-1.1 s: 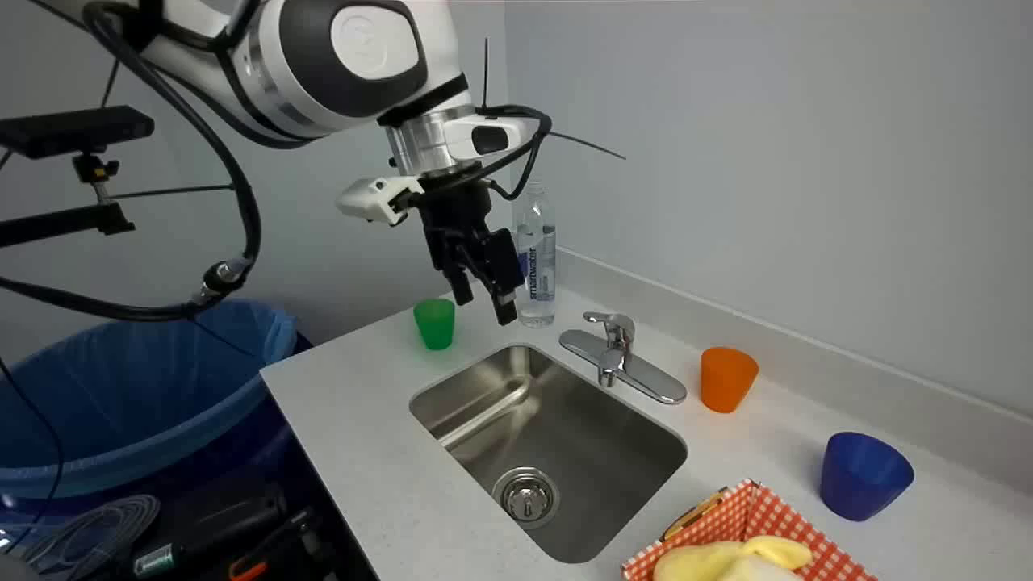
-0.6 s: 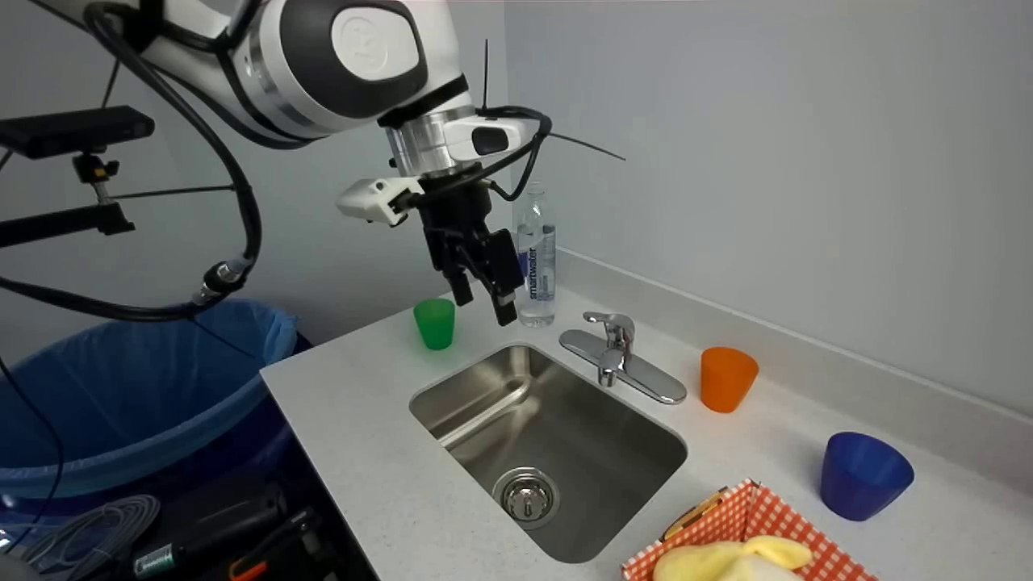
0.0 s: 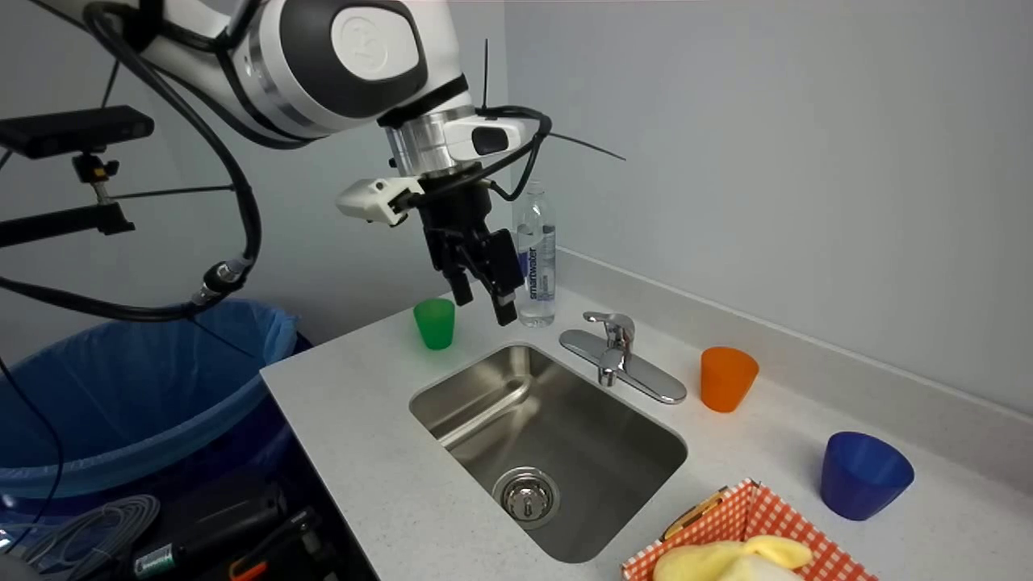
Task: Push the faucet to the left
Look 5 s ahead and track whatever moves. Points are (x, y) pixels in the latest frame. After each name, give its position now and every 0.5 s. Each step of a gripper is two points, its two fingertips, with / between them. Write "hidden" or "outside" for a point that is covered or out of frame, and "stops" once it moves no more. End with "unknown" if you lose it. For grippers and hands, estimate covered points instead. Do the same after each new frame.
chrome faucet spout: (610, 365) (610, 365) (610, 365) (610, 365) (610, 365) (610, 365) (608, 365) (607, 365) (590, 355) (573, 345) (566, 338)
black robot gripper: (465, 302)/(507, 321) (487, 302)/(531, 323) (510, 303)/(555, 324) (534, 305)/(581, 328) (578, 330)/(631, 358) (620, 354)/(676, 385) (621, 362)/(653, 380) (621, 371)/(629, 375) (591, 363)/(597, 366) (559, 354)/(565, 356) (543, 345)/(550, 347)

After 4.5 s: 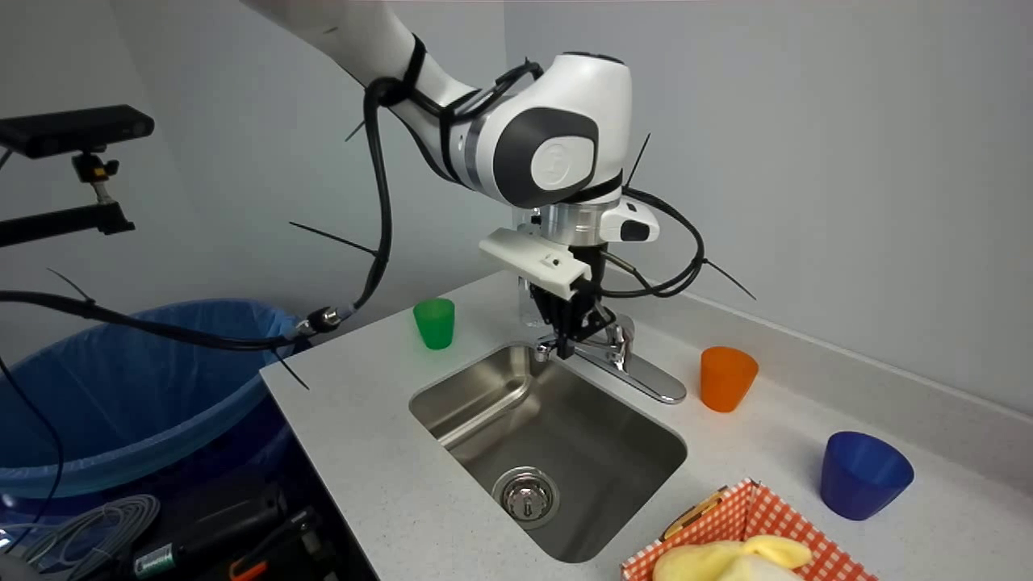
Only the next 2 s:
chrome faucet spout: (573, 345) (566, 339) (559, 332) (556, 326) (554, 323)
black robot gripper: (560, 355)/(566, 357) (544, 346)/(551, 348) (528, 337)/(535, 339) (524, 324)/(530, 326) (521, 315)/(528, 316)

